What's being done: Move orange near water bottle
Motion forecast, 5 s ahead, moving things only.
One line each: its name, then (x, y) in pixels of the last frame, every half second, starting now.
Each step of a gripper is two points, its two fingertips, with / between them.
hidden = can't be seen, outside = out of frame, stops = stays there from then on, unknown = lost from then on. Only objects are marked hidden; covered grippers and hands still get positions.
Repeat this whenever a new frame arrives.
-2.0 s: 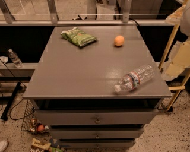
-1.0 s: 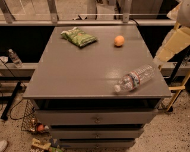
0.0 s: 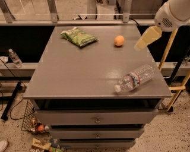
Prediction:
robot gripper: (136, 48)/(158, 20) (130, 47)/(151, 23) (127, 46)/(149, 24) (120, 46)/(143, 27) (113, 47)/(139, 30) (111, 47)/(137, 32) (109, 45)/(137, 31) (107, 45)/(136, 33) (107, 45)/(136, 34) (107, 45)/(135, 35) (109, 45)/(128, 38)

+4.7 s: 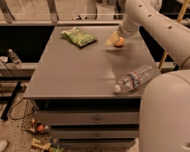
orange: (119, 41) (118, 41) (117, 41) (115, 40) (118, 43) (124, 51) (128, 57) (131, 61) (134, 63) (134, 64) (135, 64)
robot gripper: (106, 45)/(134, 35) (111, 45)/(125, 39) (111, 44)/(122, 40) (111, 43)/(121, 39) (113, 48)/(124, 42) (119, 57)/(130, 50) (124, 63)/(134, 56) (127, 67)/(137, 59) (129, 69)/(139, 61) (129, 70)/(139, 61) (127, 70)/(142, 59)

